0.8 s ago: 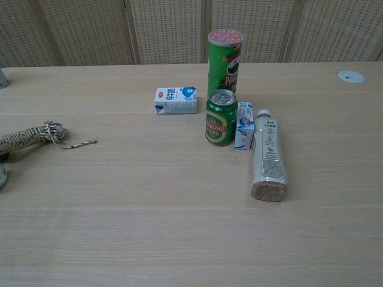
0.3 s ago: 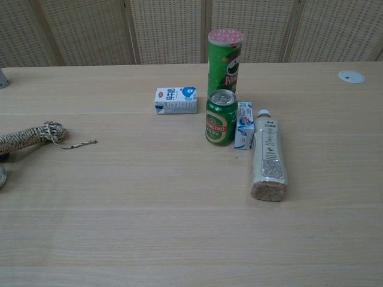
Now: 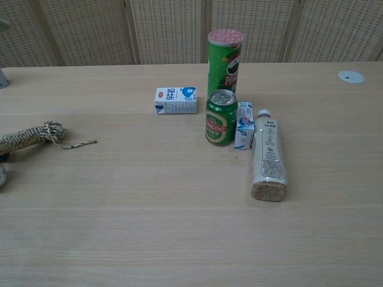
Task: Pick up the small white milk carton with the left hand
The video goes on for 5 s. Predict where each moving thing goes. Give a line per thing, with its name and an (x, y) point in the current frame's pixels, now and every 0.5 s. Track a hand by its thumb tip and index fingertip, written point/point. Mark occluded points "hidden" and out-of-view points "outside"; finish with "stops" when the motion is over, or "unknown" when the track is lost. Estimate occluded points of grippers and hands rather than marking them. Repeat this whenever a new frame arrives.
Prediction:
small white and blue milk carton: (176, 100) (176, 100) (176, 100) (175, 100) (168, 101) (155, 104) (155, 104) (156, 105) (139, 114) stops
left robot hand: outside (120, 99)/(141, 46) (132, 115)/(155, 68) (140, 129)/(165, 87) (123, 135)/(154, 96) (92, 128)/(130, 88) (96, 116)/(136, 76) (120, 143)/(161, 105) (32, 141)/(86, 99) (80, 134)/(125, 93) (120, 130)/(157, 90)

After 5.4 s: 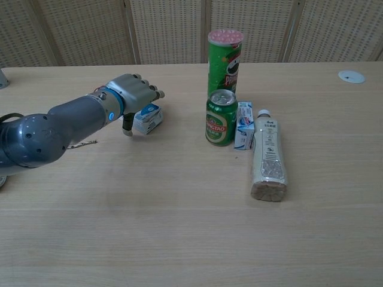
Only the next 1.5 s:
small white and blue milk carton: (139, 114) (140, 111) (140, 102) hidden
left robot hand: (129, 135)/(163, 95) (133, 130)/(161, 101) (136, 118)/(161, 87) outside

